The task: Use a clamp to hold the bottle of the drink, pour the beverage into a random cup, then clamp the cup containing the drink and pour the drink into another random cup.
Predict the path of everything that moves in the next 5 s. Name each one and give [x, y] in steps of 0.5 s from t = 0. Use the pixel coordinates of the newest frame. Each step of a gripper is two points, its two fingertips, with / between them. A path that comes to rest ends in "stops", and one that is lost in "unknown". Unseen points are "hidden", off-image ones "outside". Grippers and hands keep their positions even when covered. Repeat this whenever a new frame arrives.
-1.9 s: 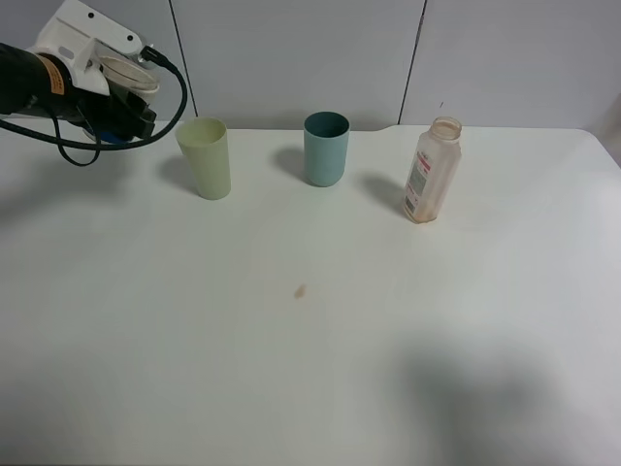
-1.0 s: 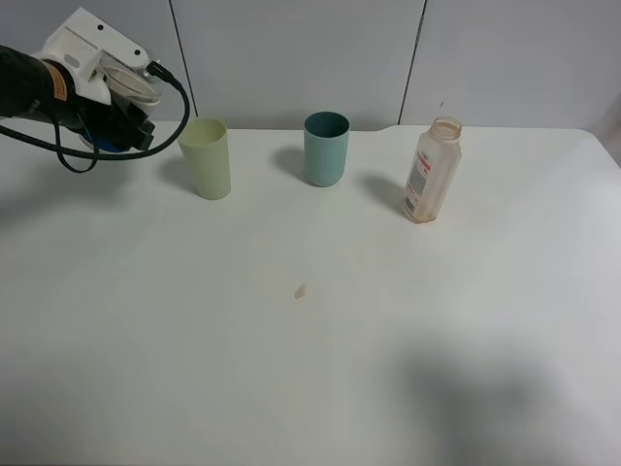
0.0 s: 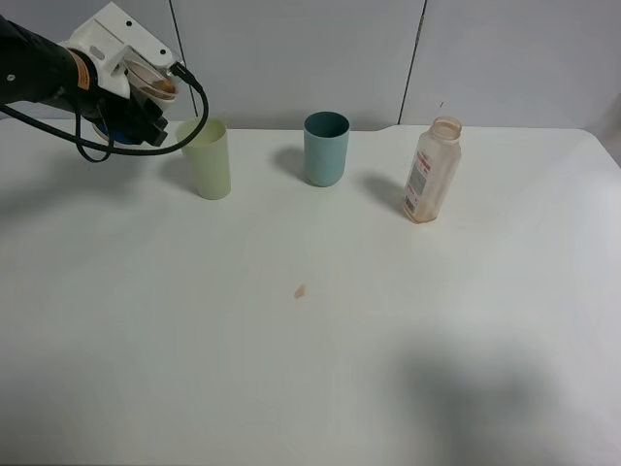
black robot gripper: [163, 125]/[118, 87] [164, 128]/[120, 87] [163, 129]/[122, 87] [160, 130]/[124, 85] [161, 126]/[127, 79] [162, 131]/[131, 83] [159, 132]/[132, 82] [157, 133]/[132, 82] [155, 134]/[132, 81] [153, 132]/[133, 77] [151, 127]/[133, 71]

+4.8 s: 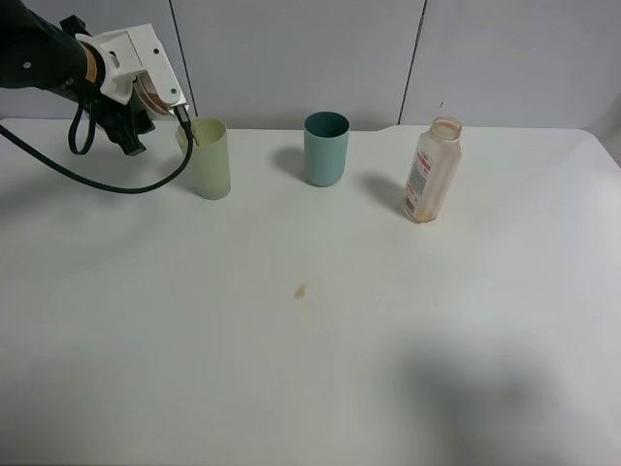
paper cup with blue sleeve: [137, 96] [136, 97] [135, 97] [136, 95] [137, 92] [139, 90] [138, 90] [136, 91] [140, 80] stops
black robot gripper: [151, 127]/[133, 71] [149, 128]/[134, 71] [148, 128]/[134, 71] [148, 126]/[135, 69] [150, 122]/[137, 65] [151, 120]/[139, 63] [149, 119]/[140, 62] [145, 119]/[142, 62] [148, 108]/[146, 51] [150, 103]/[149, 46] [148, 104]/[151, 47]

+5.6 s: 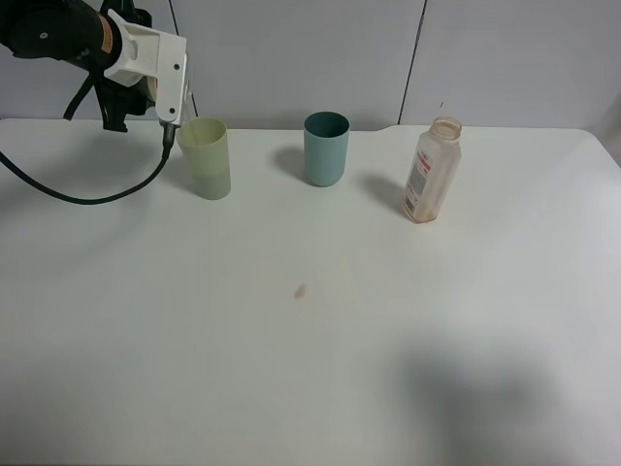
paper cup with blue sleeve: [143, 77] [143, 77] [146, 73] [139, 60] [111, 66] [85, 92] [84, 124] [82, 156] [83, 171] [86, 174] [87, 175]
black robot gripper: [146, 105]/[153, 48] [147, 105]/[153, 48] [156, 101]/[150, 46] [162, 84]/[129, 38] [142, 85]/[95, 51] [123, 103]/[68, 82] [120, 131]/[65, 118] [118, 160]/[62, 155] [118, 173]/[62, 172] [122, 175]/[65, 174] [124, 175]/[66, 175]

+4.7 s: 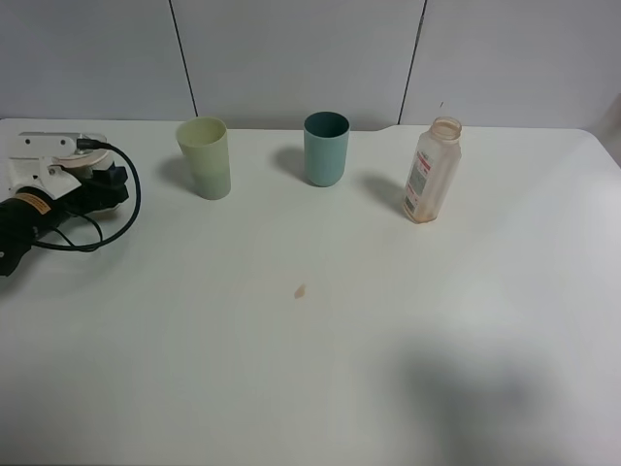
black robot gripper: [123, 176]/[67, 175] [124, 175]/[65, 175] [125, 171]/[61, 172] [124, 160]/[56, 165] [114, 122]/[45, 131] [87, 66]/[10, 71] outside outside outside outside outside

